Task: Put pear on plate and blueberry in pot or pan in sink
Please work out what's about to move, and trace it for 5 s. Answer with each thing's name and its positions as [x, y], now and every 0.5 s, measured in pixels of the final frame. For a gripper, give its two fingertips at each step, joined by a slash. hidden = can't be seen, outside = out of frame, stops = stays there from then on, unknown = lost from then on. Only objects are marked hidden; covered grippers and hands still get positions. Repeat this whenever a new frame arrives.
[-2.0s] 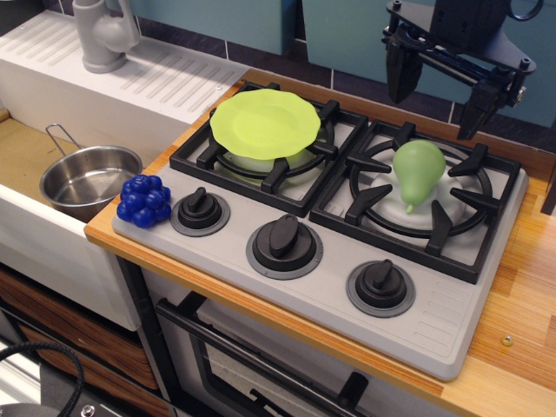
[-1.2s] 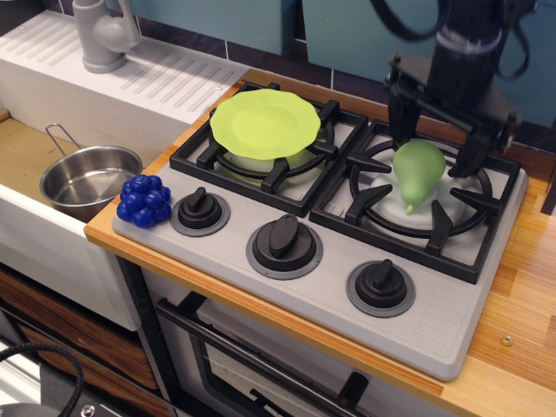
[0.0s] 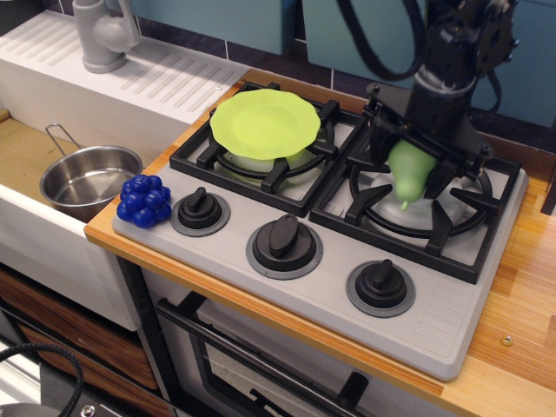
green toy pear: [411, 167] [434, 121] [357, 90] [305, 74] [270, 58] [262, 55] [267, 70] [286, 99] [290, 119] stops
black robot gripper: [379, 165]/[431, 198] [400, 122]/[456, 154] [330, 89]/[376, 120] [284, 74]/[320, 105] [253, 57]/[286, 88] [246, 52]/[278, 84] [249, 67]/[281, 99] [263, 80]/[296, 116] [266, 87]/[301, 126] [273, 73]/[310, 110] [275, 40]/[314, 76]

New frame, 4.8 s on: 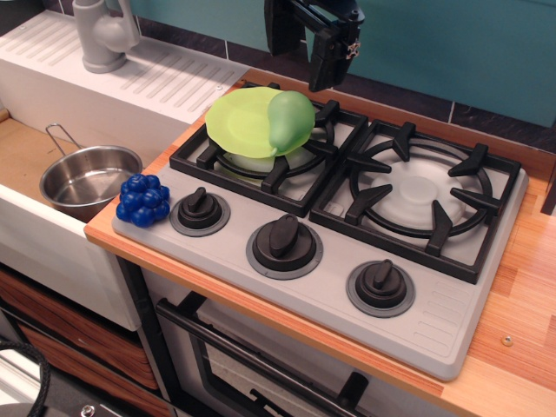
black robot gripper: [278, 54]/[316, 90] [271, 19]/[311, 55] [221, 23]/[257, 62] [161, 36]/[191, 81] [100, 60]/[132, 109] [85, 94]/[124, 137] [92, 122]/[137, 157] [89, 131]/[133, 166] [107, 143]/[148, 179] [118, 154]/[156, 189] [115, 169]/[153, 207]

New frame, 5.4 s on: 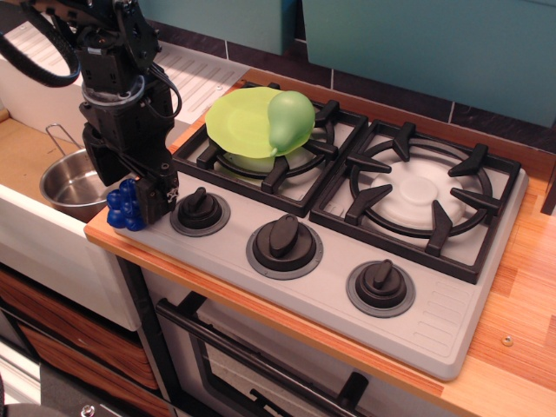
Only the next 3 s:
blue toy berry cluster: [133, 204] [133, 204] [133, 204] [134, 204] [118, 195] [87, 162] [63, 134]
black robot gripper: [110, 183]/[149, 222] [118, 179]/[155, 219] [113, 183]/[148, 222] [118, 187]/[146, 217] [105, 177]/[131, 202] [77, 145]/[99, 168] [57, 117]/[76, 139]

